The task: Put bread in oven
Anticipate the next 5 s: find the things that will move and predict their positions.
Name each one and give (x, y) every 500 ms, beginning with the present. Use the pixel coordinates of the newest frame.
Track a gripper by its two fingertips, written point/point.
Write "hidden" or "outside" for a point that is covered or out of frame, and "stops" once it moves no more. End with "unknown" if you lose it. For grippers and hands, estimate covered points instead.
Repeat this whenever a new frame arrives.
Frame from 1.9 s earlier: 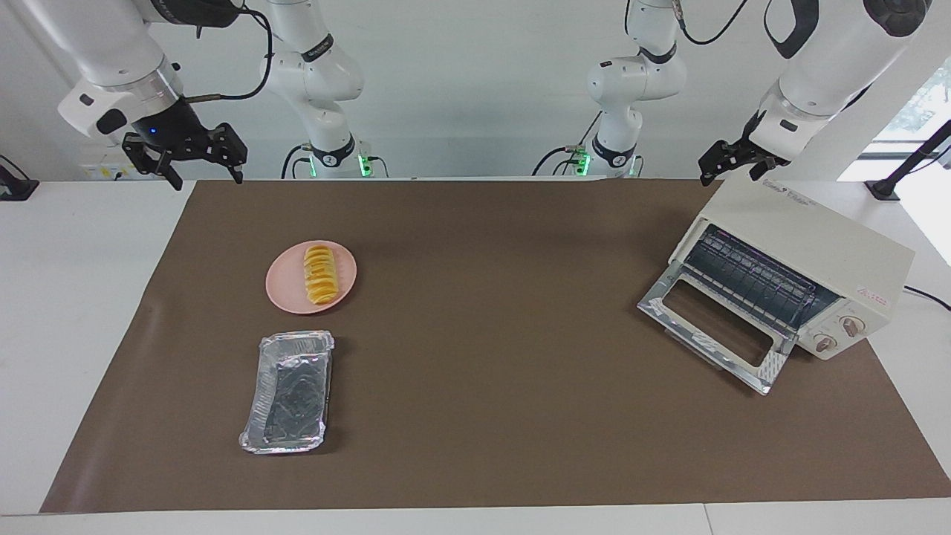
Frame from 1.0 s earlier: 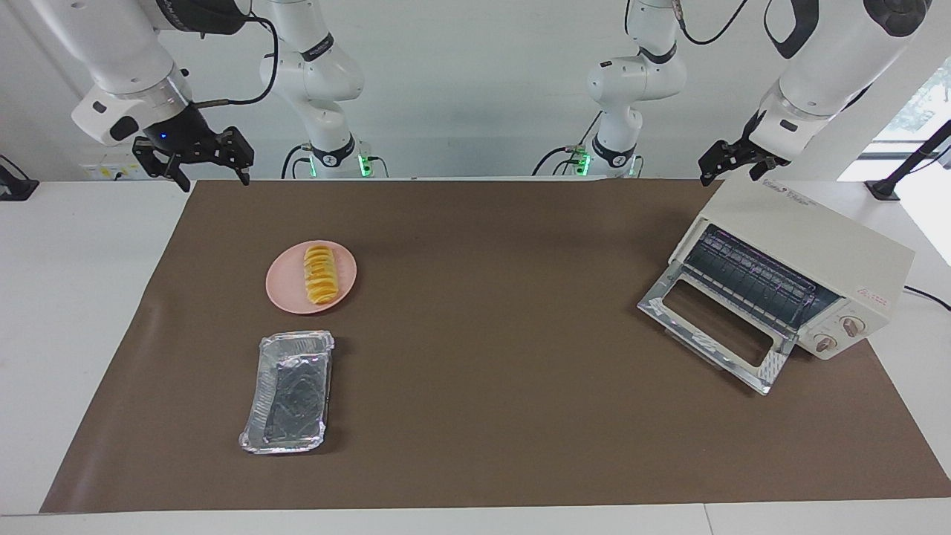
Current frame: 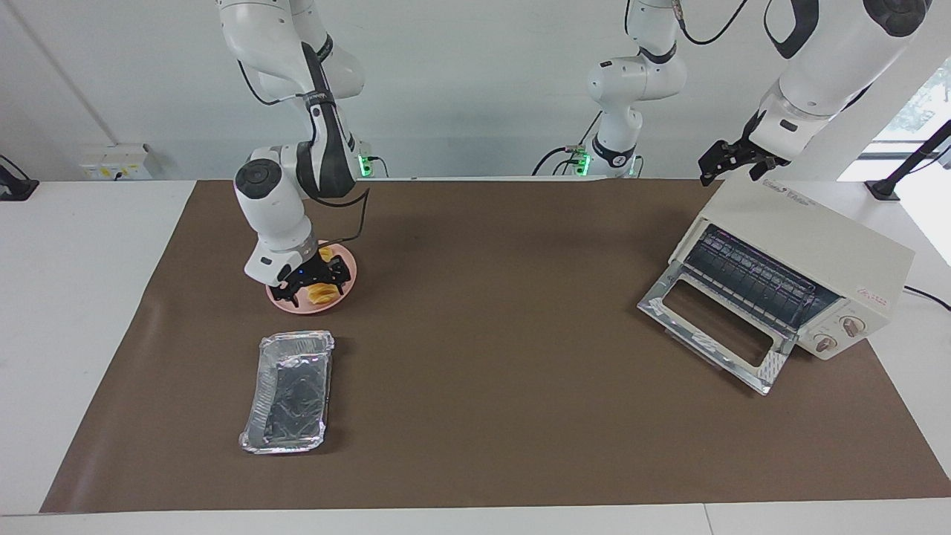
yellow ridged bread: (319, 275) (319, 275) (319, 275) (319, 275) (320, 274) (316, 271) (306, 295) (294, 341) (291, 367) (291, 383) (298, 396)
robot's right gripper: (297, 304)/(338, 292) (300, 307)/(339, 293) (297, 304)/(335, 289) (299, 303)/(334, 288) (316, 297)/(324, 294) (311, 291)/(315, 289) (295, 316)/(300, 314) (281, 367)/(286, 365) (275, 394)/(280, 392) (275, 412)/(280, 410) (273, 420)/(289, 415)

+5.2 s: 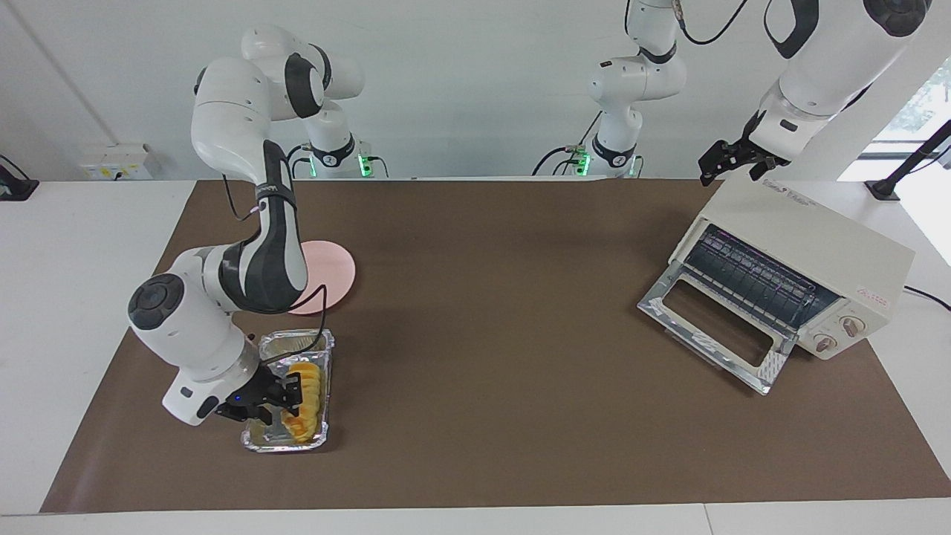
yellow ridged bread: (302, 401) (303, 401) (303, 401) (304, 398) (314, 388) (390, 352) (504, 319) (537, 313) stops
aluminium foil tray: (290, 391) (291, 389) (291, 389) (293, 386) (304, 378) (384, 340) (505, 307) (538, 302) stops
robot's right gripper: (262, 417)/(297, 407) (226, 408)/(276, 394) (233, 406)/(274, 392) (259, 396)/(263, 395) (262, 387)/(263, 387) (352, 343)/(352, 342) (485, 300)/(486, 300) (506, 307)/(507, 307) (503, 304)/(509, 303) (479, 302)/(517, 299) (380, 303)/(425, 300)

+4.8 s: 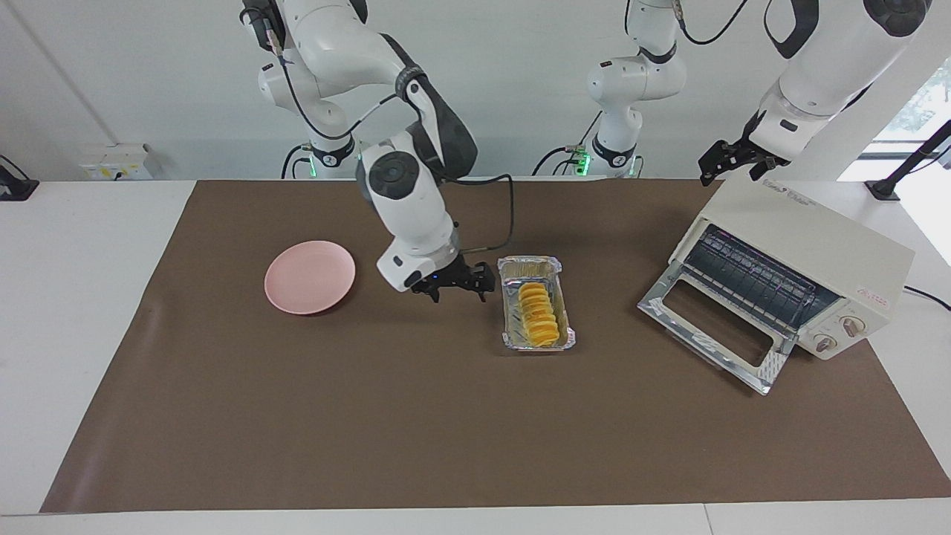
yellow ridged bread: (538, 314) (538, 314) (538, 314) (538, 314) (538, 314) (538, 314) (538, 314) (542, 312) (631, 317) (733, 314) (749, 298)
aluminium foil tray: (535, 303) (535, 303) (535, 303) (535, 303) (535, 303) (535, 303) (535, 303) (541, 304) (627, 309) (726, 308) (743, 290)
robot's left gripper: (707, 182)/(753, 176) (694, 179)/(741, 175) (685, 192)/(730, 182) (569, 248)/(610, 238) (508, 293)/(548, 284) (483, 296)/(520, 290) (495, 296)/(511, 293) (504, 295)/(505, 295) (577, 300)/(578, 299) (698, 309)/(699, 309) (708, 294)/(709, 293)
robot's right gripper: (440, 300)/(483, 299) (312, 307)/(359, 301) (225, 270)/(278, 262) (207, 218)/(261, 211) (203, 198)/(258, 192) (189, 197)/(244, 195) (186, 197)/(242, 195) (188, 197)/(243, 195) stops

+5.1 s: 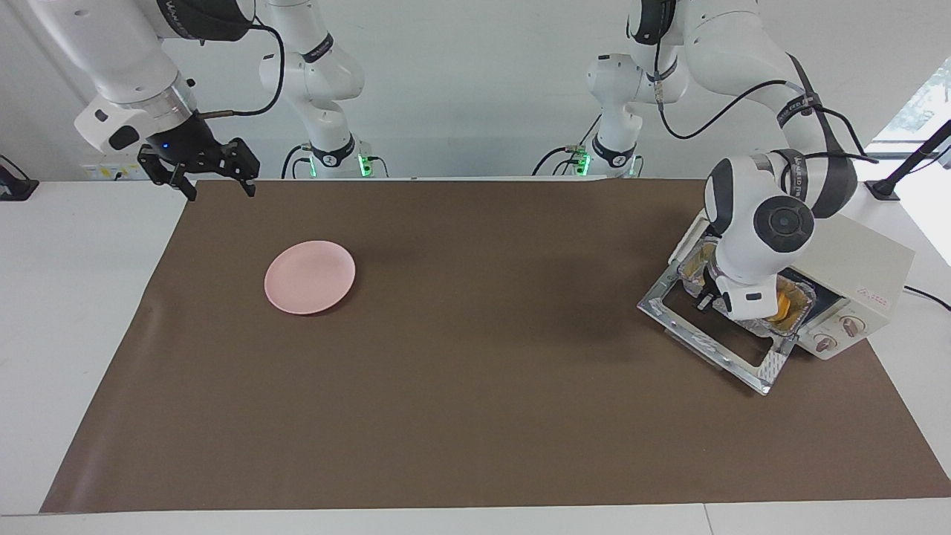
yellow ridged bread: (752, 294) (756, 285) (759, 277) stops
robot's left gripper: (709, 291)/(710, 290) (712, 284)/(712, 284) (719, 280)/(720, 279) (726, 282)/(733, 273) (739, 285)/(765, 250) (724, 252)/(755, 224) (726, 225)/(769, 211) (694, 201)/(740, 192) (693, 204)/(739, 197) (709, 203)/(756, 200) (715, 204)/(762, 201)

